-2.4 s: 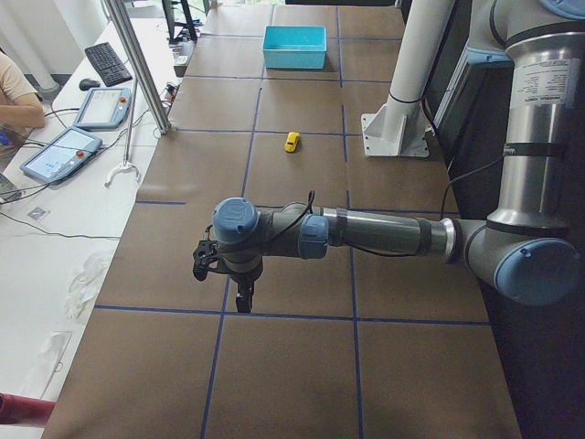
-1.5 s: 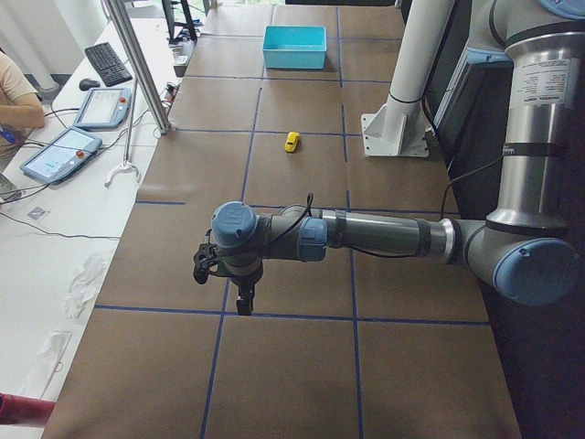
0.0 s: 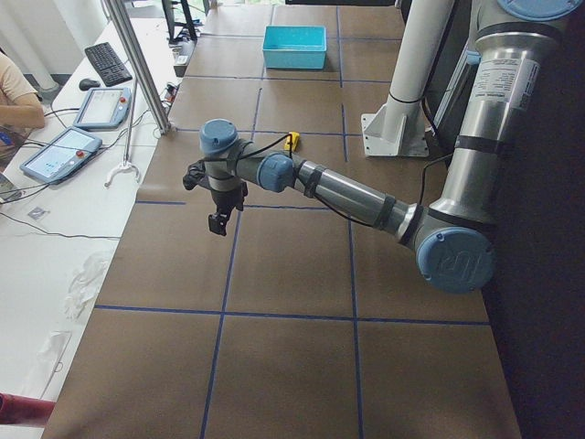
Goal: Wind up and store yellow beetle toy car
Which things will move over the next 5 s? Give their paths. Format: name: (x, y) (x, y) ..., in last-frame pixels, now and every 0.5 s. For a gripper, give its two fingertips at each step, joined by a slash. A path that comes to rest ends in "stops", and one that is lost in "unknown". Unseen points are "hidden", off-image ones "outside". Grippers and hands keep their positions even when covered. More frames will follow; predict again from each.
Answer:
robot's left gripper: (224, 235)/(240, 212) (244, 191)/(264, 177) (267, 150)/(289, 141) (283, 122)/(305, 115) (290, 108)/(311, 102) (288, 106)/(310, 102) (285, 111)/(307, 113) (283, 120)/(304, 123) (281, 128)/(301, 132) (280, 133)/(300, 137) (282, 137)/(301, 141)

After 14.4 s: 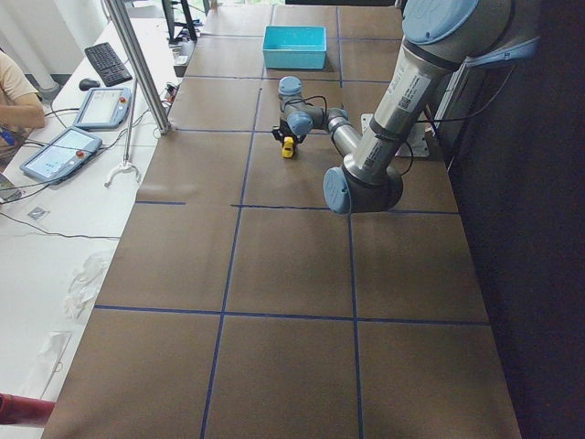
yellow beetle toy car: (288, 147) (288, 149) (289, 150) (289, 151) (290, 152) (290, 154) (291, 155) (291, 155) hidden hidden (307, 80)

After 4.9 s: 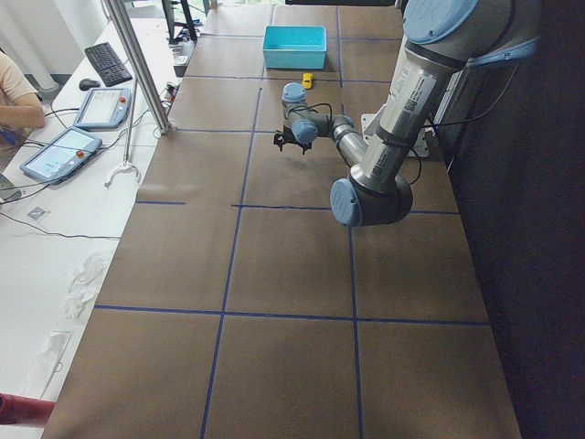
robot's left gripper: (282, 150)/(303, 153) (281, 147)/(301, 151) (269, 151)/(292, 154) (236, 176)/(261, 172) (211, 227)/(236, 211) (219, 292)/(240, 264) (242, 331)/(253, 296) (245, 339)/(251, 302) stops
robot's right gripper: (289, 3)/outside (289, 3)/outside (289, 3)/outside outside outside (300, 6)/outside (313, 24)/(297, 19) (316, 38)/(298, 34) (314, 57)/(297, 54) (314, 66)/(297, 63) (315, 70)/(299, 68)

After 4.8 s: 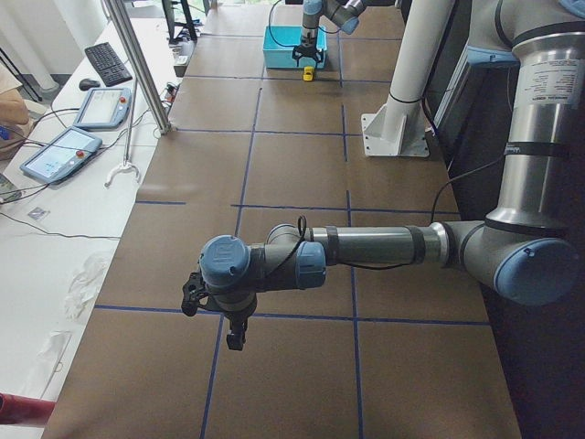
yellow beetle toy car: (308, 73) (308, 73) (308, 73) (308, 73) (310, 68) (312, 58) (311, 36) (305, 32) (300, 32) (299, 41) (298, 49)
robot's right gripper: (314, 68)/(297, 66) (316, 71)/(300, 69) (318, 72)/(301, 71) (317, 73)/(302, 71) (314, 72)/(306, 72) (315, 59)/(306, 58) (314, 36)/(305, 35) (311, 25)/(303, 25) (301, 32)/(293, 32) (299, 48)/(291, 48) (301, 53)/(293, 53)

